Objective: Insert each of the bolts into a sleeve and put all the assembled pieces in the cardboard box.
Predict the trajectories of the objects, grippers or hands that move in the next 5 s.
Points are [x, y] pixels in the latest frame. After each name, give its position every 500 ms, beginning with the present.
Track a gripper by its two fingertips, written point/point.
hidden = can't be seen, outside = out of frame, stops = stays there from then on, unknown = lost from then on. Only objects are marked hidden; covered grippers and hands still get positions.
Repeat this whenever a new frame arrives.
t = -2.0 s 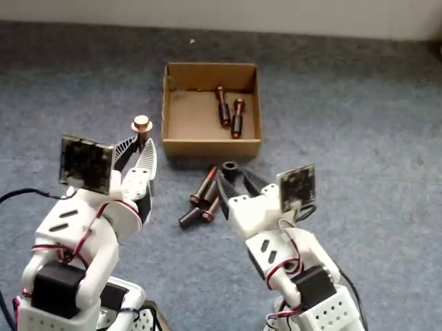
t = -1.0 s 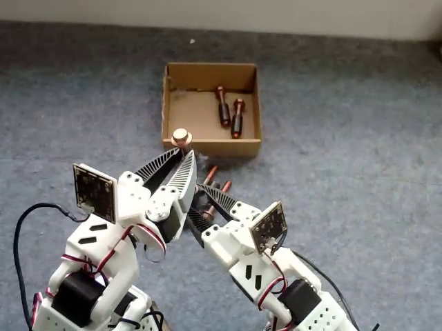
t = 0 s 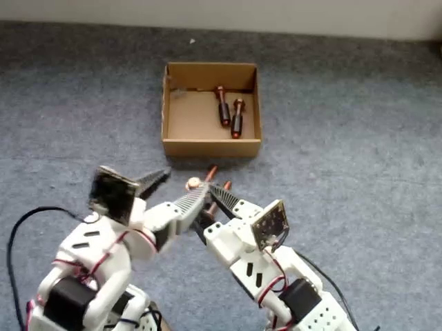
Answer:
copper bolt: [195, 194] [238, 173] [240, 123] [237, 104] [233, 105] [230, 109] [227, 117] [224, 125] [224, 130] hidden hidden
black sleeve: [196, 194] [238, 175] [240, 123] [238, 102] [232, 104] [227, 109] [224, 116] [222, 124] [220, 130] hidden hidden
copper bolt: [217, 201] [217, 201] [217, 201] [217, 201] [217, 201] [217, 201] [217, 201] [217, 201] [220, 208] [224, 214] [229, 216]
copper bolt with black sleeve: [223, 107] [223, 107] [223, 107] [223, 107] [216, 108] [206, 111] [197, 113] [188, 116] [182, 118] stops
left gripper: [170, 169]/[209, 184] [84, 193]/[119, 190] [83, 202]/[117, 200] [83, 205]/[117, 205] stops
right gripper: [188, 199]/[205, 183] [227, 169]/[247, 166] [228, 118]/[249, 116] [226, 101]/[247, 99] [220, 118]/[248, 113] [213, 142]/[245, 138] [204, 167]/[236, 165] [196, 191]/[227, 193] [198, 194]/[223, 194] [203, 199]/[221, 197] [221, 198]/[237, 196]

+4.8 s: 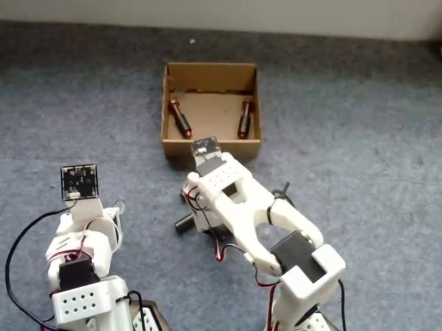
copper bolt: [226, 215] [233, 218] [234, 219] [234, 219] [234, 218] [235, 217] [235, 216] [237, 210] hidden [151, 170] [155, 155]
black sleeve: hidden hidden hidden hidden hidden hidden hidden hidden hidden [258, 178] [202, 196]
left gripper: [83, 205]/[117, 205] [87, 205]/[121, 207] [119, 195]/[147, 210] [172, 190]/[184, 220] [212, 193]/[212, 227] [225, 197]/[222, 226] [238, 202]/[233, 224] [229, 200]/[229, 211] [184, 170]/[195, 177] [145, 169]/[158, 172] [148, 151]/[162, 153]
right gripper: [205, 201]/[221, 198] [244, 194]/[260, 193] [304, 188]/[318, 193] [349, 185]/[361, 195] [367, 190]/[377, 202] [368, 190]/[377, 202] [368, 190]/[378, 203] [363, 186]/[373, 198] [336, 170]/[350, 180] [248, 177]/[267, 175] [194, 200]/[210, 188]

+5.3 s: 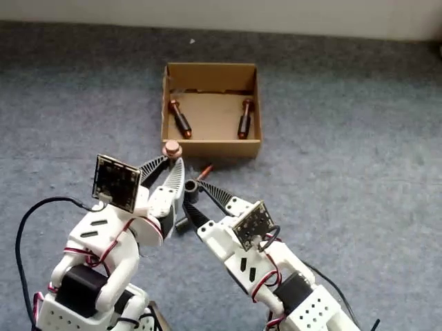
copper bolt: [174, 160] [186, 163] [199, 165] [193, 163] [193, 181] [215, 180] [236, 177] [234, 124] [242, 113] [222, 115] [194, 116]
black sleeve: [192, 191] hidden hidden hidden hidden [219, 181] [236, 178] [234, 124] [242, 112] [221, 112] [193, 111]
left gripper: [167, 156]/[181, 158] [180, 157]/[194, 160] [192, 159]/[208, 163] [186, 157]/[201, 161] [184, 170]/[205, 176] [144, 175]/[180, 183] [119, 199]/[155, 205] [119, 205]/[152, 213] [119, 205]/[153, 213] [111, 205]/[144, 211] [100, 204]/[134, 209]
right gripper: [183, 197]/[198, 181] [184, 198]/[199, 182] [184, 199]/[200, 183] [185, 197]/[202, 181] [189, 194]/[206, 180] [206, 180]/[224, 171] [226, 172]/[245, 171] [223, 122]/[244, 121] [231, 112]/[251, 111] [214, 148]/[237, 148] [189, 192]/[218, 193]

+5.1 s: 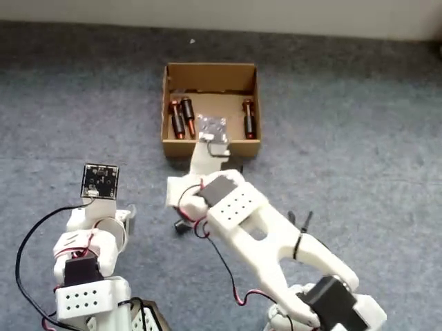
copper bolt: hidden hidden [196, 183] [196, 183] [196, 183] [196, 183] [196, 183] [196, 183] [191, 183] [176, 186] [160, 191]
black sleeve: [186, 223] hidden hidden hidden hidden hidden [309, 160] [309, 160] [309, 160] [309, 161] [308, 163]
left gripper: [98, 203]/[132, 209] [94, 204]/[128, 208] [94, 204]/[128, 208] [95, 202]/[129, 205] [99, 191]/[135, 195] [127, 177]/[161, 188] [170, 168]/[196, 186] [192, 170]/[206, 181] [190, 171]/[200, 178] [171, 174]/[183, 178] [141, 177]/[153, 179]
right gripper: [184, 201]/[214, 202] [175, 222]/[205, 222] [174, 221]/[200, 221] [192, 215]/[209, 216] [246, 190]/[261, 194] [284, 172]/[299, 179] [297, 161]/[312, 171] stops

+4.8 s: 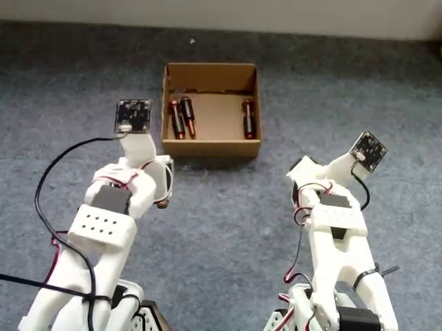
copper bolt: [160, 191] hidden [133, 194] [133, 194] [133, 194] [134, 194] [138, 187] [142, 181] [144, 177] stops
left gripper: [152, 177]/[165, 179] [124, 177]/[134, 179] [99, 184]/[129, 184] [88, 180]/[120, 194] [98, 176]/[116, 204] [119, 180]/[129, 208] [139, 175]/[147, 202] [146, 167]/[153, 193] [149, 159]/[156, 184] [145, 159]/[149, 188] [152, 168]/[153, 186]

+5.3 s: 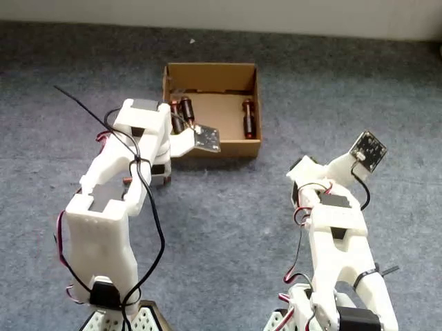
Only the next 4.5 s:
copper bolt: [147, 180] hidden hidden [155, 149] [170, 156] [184, 163] [195, 169] [192, 167] [201, 183] [231, 173]
black sleeve: [308, 163] [292, 168] [258, 179] [218, 190] [212, 192] [206, 195] [202, 197] [202, 197] [204, 193] [231, 177]
left gripper: [155, 174]/[155, 185] [151, 150]/[160, 158] [146, 160]/[158, 164] [150, 143]/[164, 145] [163, 147]/[179, 151] [177, 152]/[193, 157] [187, 156]/[206, 162] [181, 158]/[212, 168] [166, 163]/[201, 176] [117, 167]/[151, 169]
right gripper: [299, 161]/[314, 172] [281, 167]/[299, 173] [249, 180]/[267, 181] [209, 193]/[225, 185] [203, 198]/[219, 186] [197, 202]/[212, 187] [192, 205]/[207, 188] [192, 205]/[208, 188] [194, 199]/[211, 183] [221, 176]/[239, 168]

